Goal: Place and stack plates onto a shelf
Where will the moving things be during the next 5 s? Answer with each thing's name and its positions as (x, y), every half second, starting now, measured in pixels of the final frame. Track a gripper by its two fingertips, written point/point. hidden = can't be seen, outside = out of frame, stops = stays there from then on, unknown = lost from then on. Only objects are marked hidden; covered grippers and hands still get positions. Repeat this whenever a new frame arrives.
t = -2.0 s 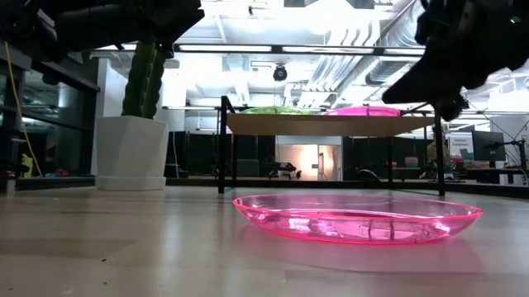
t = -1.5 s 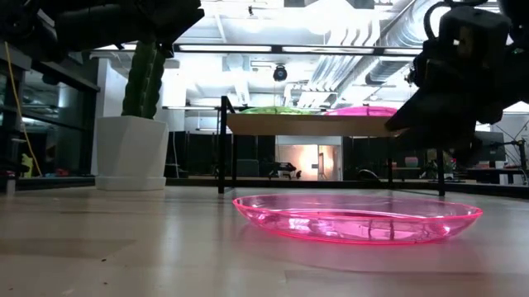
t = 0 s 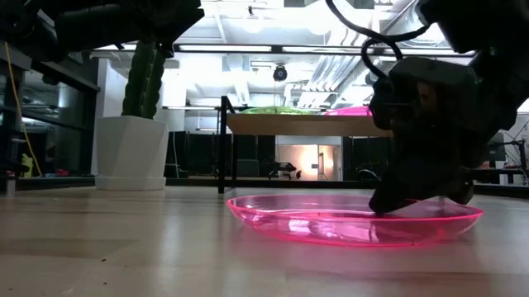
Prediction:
translucent pink plate: (355, 220) (338, 155) (321, 90) (342, 62) (366, 88) (363, 100) (359, 104) (357, 107) stops
robot's left gripper: (206, 12)/(203, 4) (205, 11)/(203, 3) (206, 11)/(203, 4) (206, 12)/(203, 4) (205, 11)/(203, 3) (205, 9)/(202, 1) (205, 9)/(202, 2) (205, 9)/(202, 1) (205, 10)/(203, 2) (205, 10)/(203, 2) (197, 20)/(195, 13)
robot's right gripper: (379, 212)/(380, 214) (347, 171)/(347, 171) (299, 81)/(299, 81) (367, 51)/(367, 51) (395, 72)/(395, 72) (386, 86)/(386, 86) (382, 95)/(382, 95) (375, 92)/(382, 97) (382, 54)/(393, 64) (366, 31)/(367, 47) (368, 26)/(367, 32)

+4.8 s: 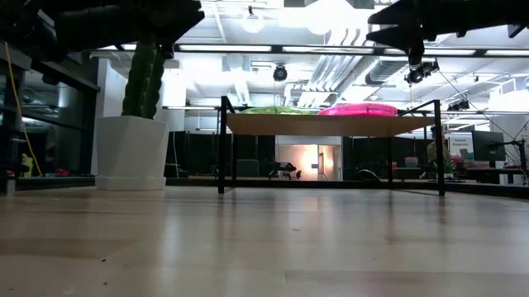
robot's left gripper: (206, 13)/(203, 5) (172, 25)/(172, 25) (156, 55)/(156, 55) (139, 61)/(139, 61) (127, 66)/(127, 66) (119, 58)/(119, 58) stops
robot's right gripper: (368, 23)/(367, 38) (368, 34)/(368, 36) (368, 37)/(368, 37) (369, 41)/(369, 41) (369, 41)/(369, 41) (371, 47)/(371, 47) (408, 42)/(408, 42) (407, 54)/(407, 54) (413, 51)/(413, 51) (412, 75)/(412, 75) (412, 77)/(412, 77)

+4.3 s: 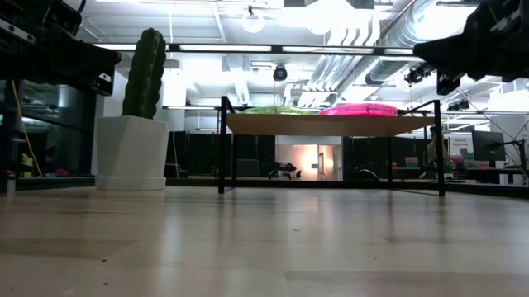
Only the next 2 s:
robot's right gripper: (414, 51)/(414, 51) (412, 77)/(412, 77) stops

